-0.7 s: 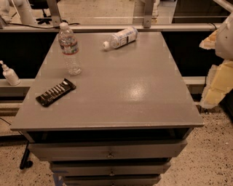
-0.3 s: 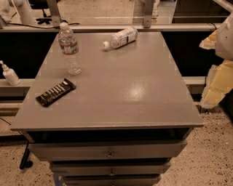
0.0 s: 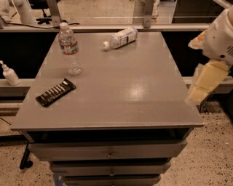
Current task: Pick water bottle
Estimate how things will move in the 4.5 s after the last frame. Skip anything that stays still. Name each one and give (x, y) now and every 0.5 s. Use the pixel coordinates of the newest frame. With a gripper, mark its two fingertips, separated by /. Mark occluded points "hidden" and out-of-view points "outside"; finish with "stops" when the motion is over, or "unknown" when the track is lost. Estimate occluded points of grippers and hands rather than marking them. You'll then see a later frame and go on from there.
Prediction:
clear water bottle with red-striped label: (70, 50) (70, 50) (70, 50) (70, 50) (70, 50) (70, 50) (70, 50) (70, 49) (72, 47) (75, 40)
robot gripper: (190, 102)/(189, 45) (150, 88)/(159, 38) (121, 80)/(136, 36) (99, 74)/(117, 37) (84, 70)/(105, 37) (74, 64)/(96, 37) (64, 59)/(84, 37) (58, 54)/(74, 37) (61, 49)/(70, 38) (64, 41)/(69, 33)

